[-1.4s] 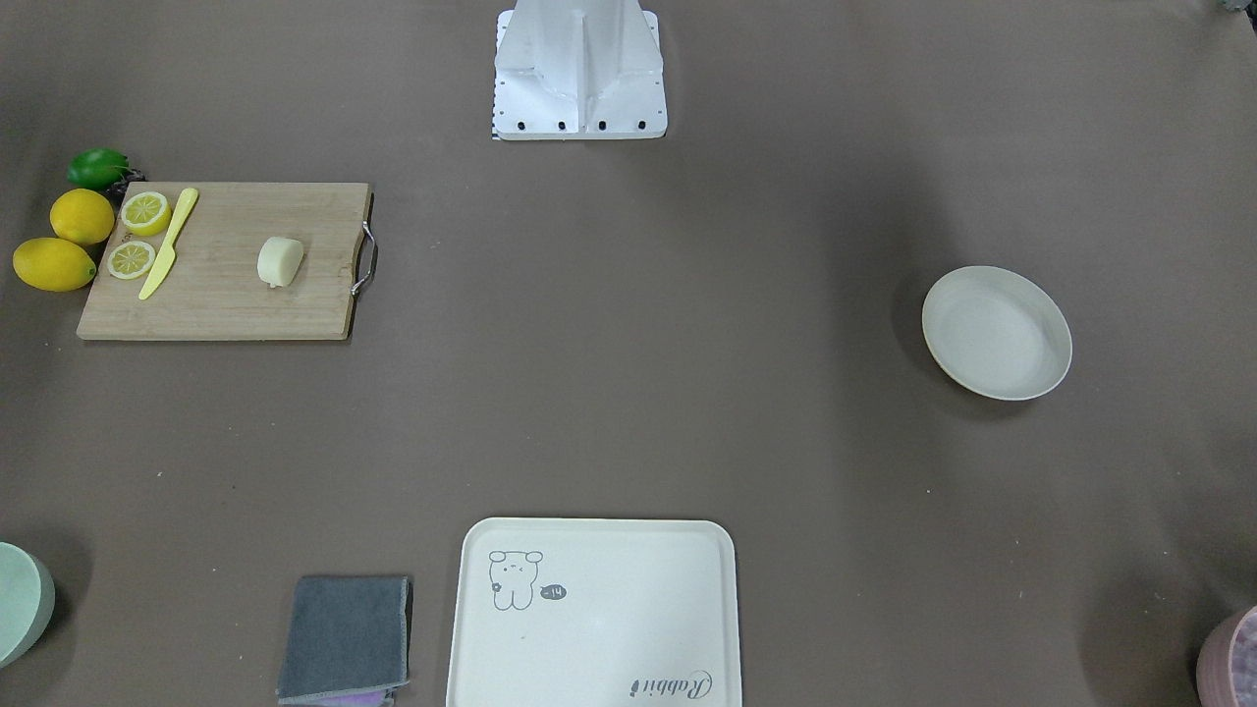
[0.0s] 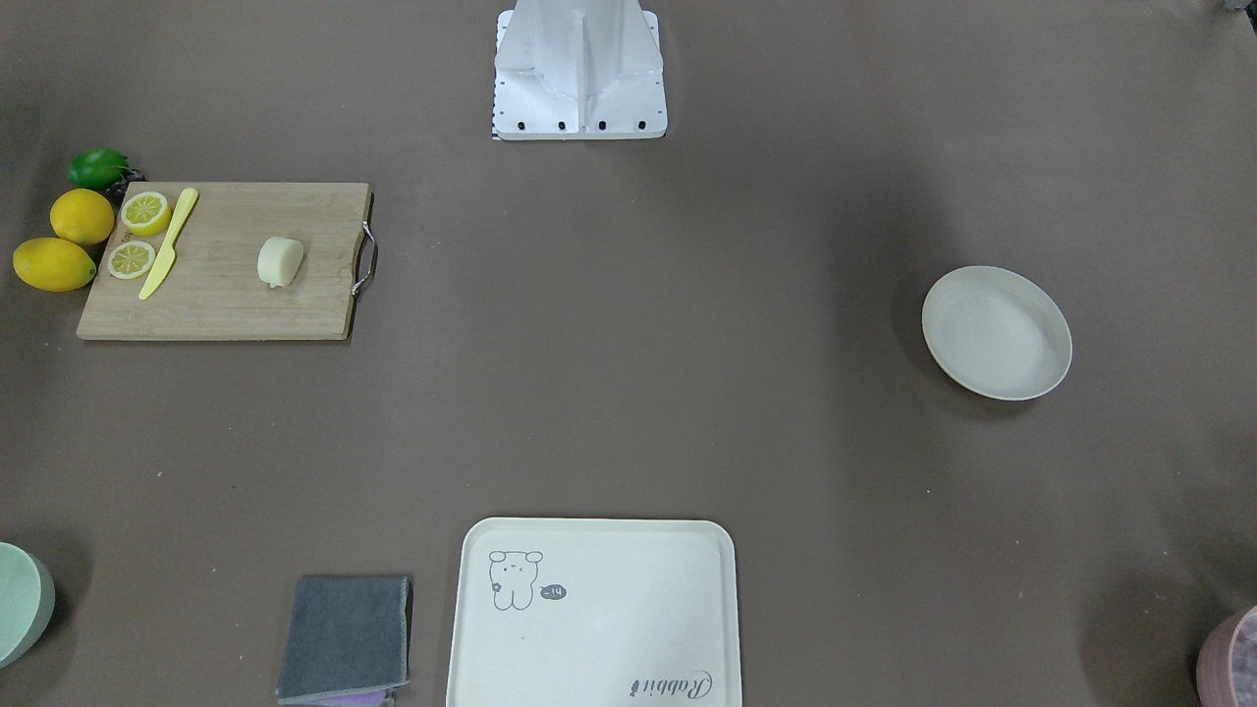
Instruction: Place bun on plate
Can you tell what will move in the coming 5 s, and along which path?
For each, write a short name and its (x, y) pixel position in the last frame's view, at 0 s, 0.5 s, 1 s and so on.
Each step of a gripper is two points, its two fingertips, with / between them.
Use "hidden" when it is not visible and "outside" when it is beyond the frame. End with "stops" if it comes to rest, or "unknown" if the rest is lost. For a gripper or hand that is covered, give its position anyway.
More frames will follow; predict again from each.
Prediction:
robot's left gripper: outside outside outside outside outside outside (1230, 347)/(1155, 333) (1114, 359)/(1054, 346) (1086, 361)/(1039, 351) (1055, 352)/(1052, 351) (1060, 339)/(1058, 338)

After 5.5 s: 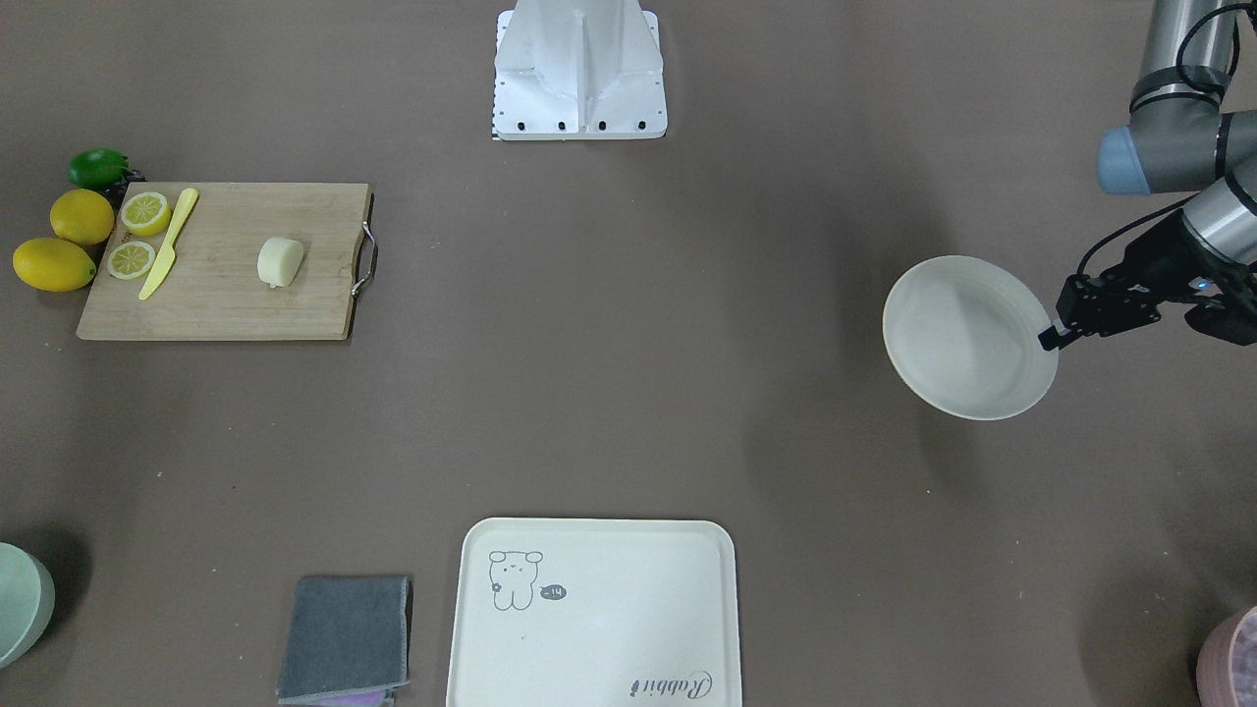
round cream plate: (970, 338) (843, 346) (715, 354) (669, 342) (642, 325) (614, 308) (592, 283) (570, 256) stops
small white bun: (281, 261) (281, 261) (281, 261) (281, 261) (281, 261) (281, 261) (296, 260) (314, 258) (383, 250) (466, 237) (540, 239)
robot's left gripper: (1040, 346)/(1037, 346) (905, 364)/(902, 364) (789, 351)/(786, 351) (723, 323)/(720, 323) (698, 305)/(695, 305) (687, 297)/(683, 297) (673, 285)/(670, 285) (639, 248)/(636, 248) (685, 283)/(655, 283) (799, 336)/(730, 334) (890, 369)/(816, 369)
robot's right gripper: outside (138, 292)/(58, 295) (270, 288)/(198, 286) (319, 273)/(252, 267) (307, 261)/(245, 256) (309, 263)/(270, 259) (302, 257)/(294, 257) (329, 257)/(321, 256) (389, 256)/(382, 256) (478, 235)/(471, 234) (552, 243)/(546, 243)

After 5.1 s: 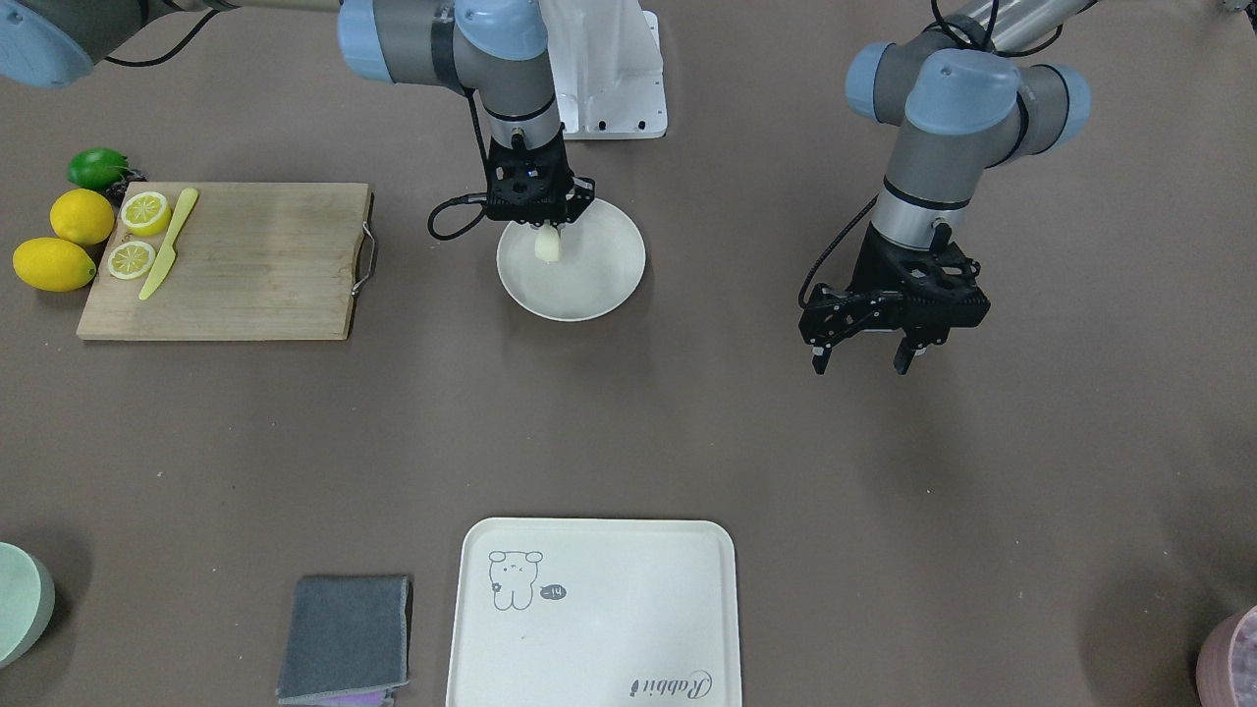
small white bun: (548, 240) (557, 241) (565, 242) (572, 243) stops
robot's left gripper: (894, 371)/(820, 370) (913, 376)/(838, 376) (915, 378)/(840, 377) (918, 382)/(843, 382) (929, 391)/(853, 391) (1052, 395)/(971, 396) outside/(1180, 349) outside outside stops
robot's right gripper: (557, 244)/(551, 244) (578, 250)/(549, 249) (599, 236)/(535, 236) (594, 240)/(528, 239) (505, 281)/(430, 274) (207, 319)/(114, 317) outside outside outside outside outside

